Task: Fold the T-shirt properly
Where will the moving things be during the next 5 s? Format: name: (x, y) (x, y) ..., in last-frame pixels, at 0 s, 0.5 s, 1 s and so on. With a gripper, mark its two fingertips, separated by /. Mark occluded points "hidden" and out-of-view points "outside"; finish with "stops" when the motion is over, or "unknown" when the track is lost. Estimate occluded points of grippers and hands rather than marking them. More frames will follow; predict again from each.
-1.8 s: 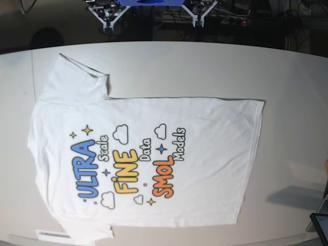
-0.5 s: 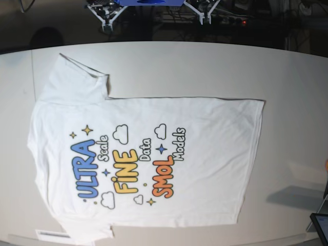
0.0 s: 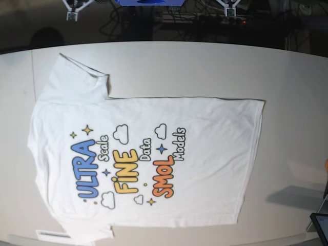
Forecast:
robot's left gripper: (222, 1)/(222, 1) (259, 3)/(259, 3) (294, 38)/(294, 38) (307, 68)/(307, 68) (309, 81)/(309, 81) (310, 83)/(310, 83) (308, 79)/(308, 79) (310, 76)/(310, 76) stops
robot's right gripper: (83, 5)/(80, 5) (60, 4)/(56, 4) (31, 37)/(27, 37) (63, 73)/(58, 72) (50, 74)/(35, 66) (58, 64)/(46, 54) (75, 68)/(64, 60) (74, 69)/(66, 64) (66, 74)/(58, 68) (61, 73)/(53, 67) (61, 71)/(56, 67)

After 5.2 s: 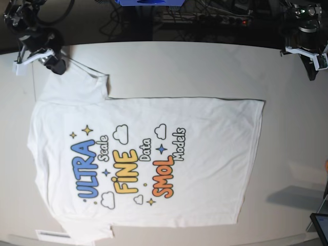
white printed T-shirt: (138, 154) (138, 154) (138, 154) (138, 154) (138, 154) (138, 153) (144, 143) (150, 139) (153, 138) (153, 141) (153, 147)
robot's left gripper: (309, 76)/(309, 76) (308, 76)/(295, 79) (291, 86)/(283, 95) (265, 103)/(258, 111) (252, 110)/(244, 118) (246, 109)/(245, 110) (256, 86)/(256, 87) (269, 81)/(269, 81) (260, 83)/(260, 83) (274, 92)/(274, 92) (271, 100)/(271, 100)
robot's right gripper: (61, 71)/(57, 68) (60, 68)/(60, 68) (61, 67)/(61, 67) (60, 67)/(60, 67) (60, 67)/(60, 67) (60, 67)/(60, 67) (52, 63)/(51, 63) (54, 63)/(54, 63) (52, 89)/(51, 89) (51, 101)/(51, 101) (52, 109)/(52, 109)

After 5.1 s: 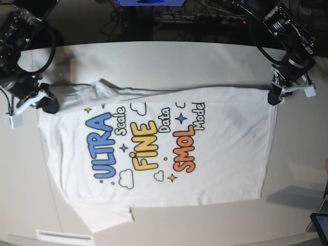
robot's left gripper: (269, 103)/(269, 103) (271, 108)/(271, 108) (268, 120)/(269, 121) (269, 123)/(269, 123) (267, 130)/(267, 132) (284, 133)/(284, 140) (279, 108)/(272, 112) (278, 93)/(269, 94) (279, 91)/(270, 93) stops
robot's right gripper: (55, 110)/(54, 110) (56, 121)/(55, 121) (53, 126)/(53, 126) (58, 130)/(57, 130) (58, 132)/(57, 132) (56, 140)/(50, 137) (82, 104)/(70, 109) (97, 101)/(82, 107) (113, 99)/(99, 106) (112, 102)/(98, 109) (101, 107)/(92, 112)

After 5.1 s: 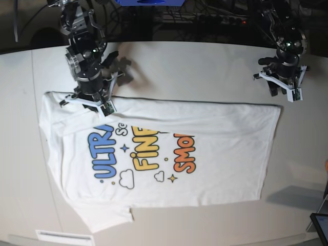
white printed T-shirt: (153, 154) (153, 154) (153, 154) (153, 154) (153, 154) (153, 154) (153, 154) (153, 154) (151, 152) (146, 140) (144, 125)
robot's left gripper: (279, 90)/(270, 91) (279, 89)/(270, 91) (279, 89)/(270, 91) (278, 87)/(269, 89) (279, 92)/(270, 94) (269, 125)/(258, 125) (270, 122)/(261, 122) (268, 123)/(259, 124) (260, 115)/(251, 115) (257, 96)/(247, 95) (255, 78)/(245, 76)
robot's right gripper: (98, 110)/(94, 111) (97, 124)/(96, 124) (112, 131)/(111, 131) (114, 143)/(113, 143) (98, 166)/(87, 170) (90, 118)/(78, 120) (86, 117)/(66, 118) (90, 121)/(72, 122) (86, 115)/(69, 116) (73, 106)/(55, 107) (71, 87)/(53, 88)

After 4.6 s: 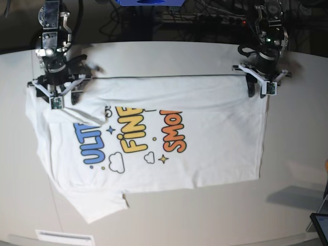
white printed T-shirt: (145, 137) (143, 121) (144, 117) (144, 113) stops
robot's left gripper: (256, 91)/(246, 90) (259, 75)/(249, 74) (262, 70)/(252, 68) (262, 69)/(252, 68) (262, 70)/(252, 68) (262, 68)/(252, 66) (273, 84)/(262, 82) (288, 84)/(277, 83) (314, 117)/(304, 118) (303, 136)/(294, 135) (299, 137)/(290, 136)
robot's right gripper: (72, 101)/(55, 102) (70, 84)/(52, 84) (71, 77)/(53, 77) (71, 73)/(53, 74) (71, 72)/(52, 72) (70, 76)/(51, 76) (67, 92)/(48, 92) (66, 118)/(47, 117) (47, 154)/(28, 157) (47, 162)/(29, 167) (46, 166)/(29, 170)

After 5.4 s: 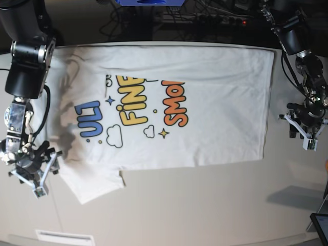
robot's left gripper: (298, 134)/(290, 133) (297, 130)/(288, 128) (298, 132)/(289, 131) (298, 132)/(289, 131) (298, 132)/(289, 131) (290, 136)/(282, 136) (280, 150)/(259, 154) (267, 158)/(248, 164) (262, 157)/(251, 161) (255, 157)/(252, 158) (255, 156)/(254, 156)
robot's right gripper: (55, 170)/(39, 175) (63, 171)/(48, 175) (60, 167)/(46, 169) (63, 165)/(48, 166) (62, 167)/(60, 168) (60, 167)/(59, 167) (59, 166)/(58, 167) stops

